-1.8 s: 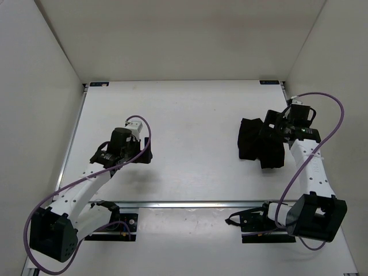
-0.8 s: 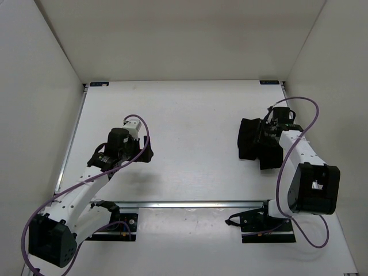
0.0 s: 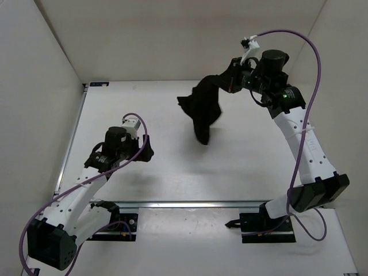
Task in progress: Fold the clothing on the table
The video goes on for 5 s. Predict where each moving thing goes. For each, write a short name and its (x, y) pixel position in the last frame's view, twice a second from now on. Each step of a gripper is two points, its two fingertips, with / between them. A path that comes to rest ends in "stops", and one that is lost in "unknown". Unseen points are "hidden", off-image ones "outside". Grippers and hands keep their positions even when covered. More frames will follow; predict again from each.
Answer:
black garment: (202, 106) (188, 131) (182, 141) (182, 141) (182, 141) (182, 140) (180, 137) (176, 133) (174, 131) (180, 129) (193, 108)
robot's left gripper: (136, 148)/(154, 150) (140, 144)/(158, 147) (165, 165)/(180, 165) (184, 159)/(200, 158) (191, 151)/(208, 152) (195, 151)/(195, 151) (191, 139)/(191, 139) (189, 114)/(189, 114) (185, 110)/(185, 110) (176, 106)/(176, 106) (165, 78)/(165, 78)
robot's right gripper: (214, 82)/(214, 82) (218, 149)/(232, 152) (226, 149)/(239, 152) (228, 147)/(241, 152) (231, 148)/(244, 152) (232, 148)/(244, 151) (223, 151)/(236, 154) (209, 152)/(222, 154) (199, 149)/(210, 150) (209, 143)/(209, 143) (232, 83)/(232, 83)

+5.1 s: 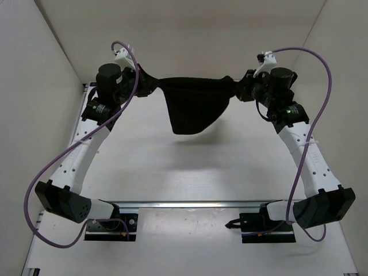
black garment: (195, 102) (194, 125) (199, 102) (191, 151) (188, 167) (197, 114) (191, 115) (186, 165) (185, 162) (185, 159) (185, 159)
robot's left gripper: (161, 78)/(161, 78) (160, 132)/(160, 132) (163, 64)/(163, 64) (162, 154)/(162, 154) (153, 159)/(153, 159) (159, 77)/(159, 77) (157, 136)/(157, 136) (153, 161)/(153, 161) (146, 150)/(157, 147) (156, 140)/(156, 140) (163, 157)/(163, 157)
robot's right gripper: (232, 88)/(232, 88) (227, 140)/(227, 140) (237, 68)/(237, 68) (229, 164)/(229, 164) (218, 162)/(218, 162) (236, 79)/(236, 79) (227, 153)/(227, 153) (220, 167)/(220, 167) (208, 142)/(218, 143) (215, 143)/(215, 143) (197, 151)/(197, 151)

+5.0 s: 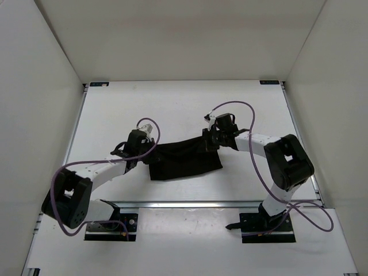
black garment: (185, 159) (185, 159) (185, 159) (185, 158) (185, 158) (191, 155) (194, 148) (190, 149) (197, 147) (203, 148) (204, 150)
robot's left gripper: (163, 157)/(163, 157) (161, 155)/(161, 155) (160, 146)/(160, 146) (159, 151)/(159, 151) (159, 158)/(159, 158) (160, 159)/(160, 159) (169, 158)/(169, 158) (175, 161)/(175, 161) (172, 158)/(172, 158) (193, 153)/(193, 153) (199, 148)/(199, 148)
robot's right gripper: (197, 151)/(197, 151) (206, 139)/(206, 139) (211, 133)/(224, 133) (207, 154)/(220, 152) (210, 152)/(210, 152) (219, 152)/(219, 152) (213, 136)/(213, 136) (192, 139)/(192, 139) (212, 130)/(212, 130) (216, 139)/(216, 139) (223, 146)/(223, 146)

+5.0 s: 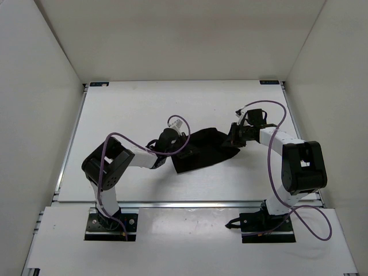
black garment: (204, 150) (204, 151) (199, 151) (195, 151) (191, 152) (187, 154) (183, 157) (181, 159) (181, 159) (181, 158) (181, 154)
robot's left gripper: (199, 150)/(199, 150) (198, 140)/(198, 140) (197, 134)/(197, 134) (180, 133)/(180, 133) (164, 140)/(164, 140) (151, 146)/(151, 146) (155, 150)/(155, 150) (157, 161)/(165, 156) (160, 161)/(169, 156) (164, 159)/(170, 155) (171, 146)/(171, 146)
robot's right gripper: (222, 146)/(222, 146) (224, 147)/(224, 147) (225, 145)/(225, 145) (211, 134)/(211, 134) (196, 140)/(196, 140) (177, 154)/(180, 154) (193, 124)/(193, 124) (197, 165)/(197, 165) (193, 163)/(194, 163) (188, 168)/(189, 167) (185, 167)/(186, 167)

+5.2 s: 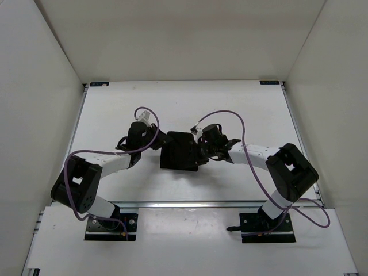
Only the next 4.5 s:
black garment: (179, 151) (179, 149) (179, 149) (179, 149) (179, 149) (179, 149) (179, 149) (177, 146) stops
robot's left gripper: (172, 138)/(172, 138) (169, 139)/(171, 138) (163, 135)/(172, 130) (173, 153)/(174, 152) (173, 152)/(174, 152) (160, 151)/(160, 151) (169, 141)/(169, 141) (168, 138)/(168, 138) (153, 130)/(167, 125) (151, 137)/(168, 134)
robot's right gripper: (184, 167)/(185, 166) (191, 159)/(194, 159) (195, 159)/(195, 159) (190, 154)/(190, 154) (189, 151)/(189, 151) (191, 151)/(191, 151) (188, 149)/(188, 149) (187, 158)/(187, 158) (190, 145)/(198, 144) (210, 132)/(227, 133)

